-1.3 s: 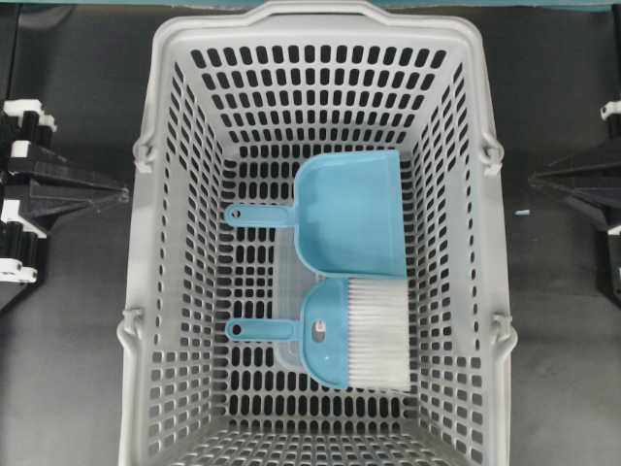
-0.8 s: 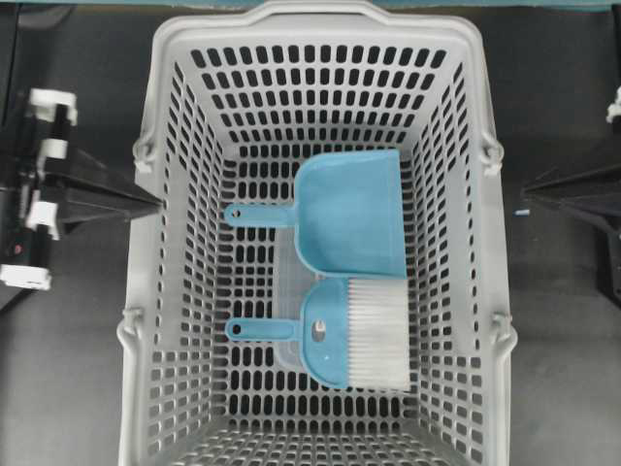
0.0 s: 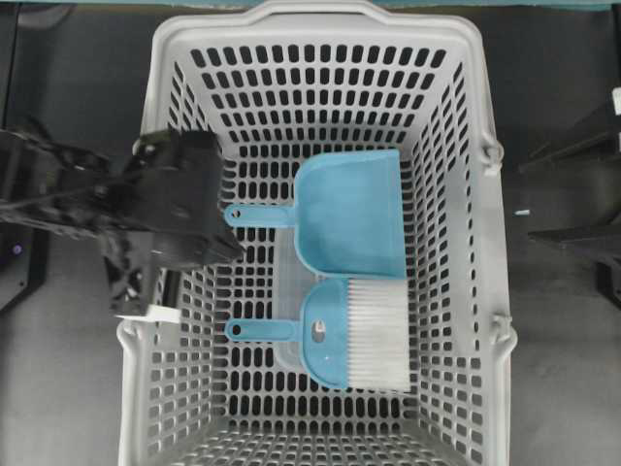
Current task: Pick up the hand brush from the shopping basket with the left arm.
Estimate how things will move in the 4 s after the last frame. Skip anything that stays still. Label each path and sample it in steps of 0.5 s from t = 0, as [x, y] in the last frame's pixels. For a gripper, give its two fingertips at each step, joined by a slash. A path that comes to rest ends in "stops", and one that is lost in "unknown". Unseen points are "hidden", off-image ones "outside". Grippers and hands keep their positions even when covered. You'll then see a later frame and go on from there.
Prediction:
blue hand brush with white bristles: [338, 332] [338, 332] [338, 332] [338, 332] [339, 332] [341, 332] [343, 320] [345, 300] [347, 282]
left gripper: [231, 194]/[243, 253] [266, 232]/[260, 311] [266, 278]/[262, 347] [263, 294]/[260, 354] [266, 306]/[264, 349] [265, 317]/[264, 341] [254, 307]/[253, 326] [239, 284]/[237, 304] [227, 265]/[224, 286]
right gripper: [519, 168]/[529, 236] [517, 156]/[527, 223] [520, 159]/[530, 226] [524, 163]/[533, 229] [525, 167]/[534, 231] [523, 169]/[532, 232] [524, 170]/[533, 233] [527, 169]/[536, 232] [530, 169]/[539, 232]

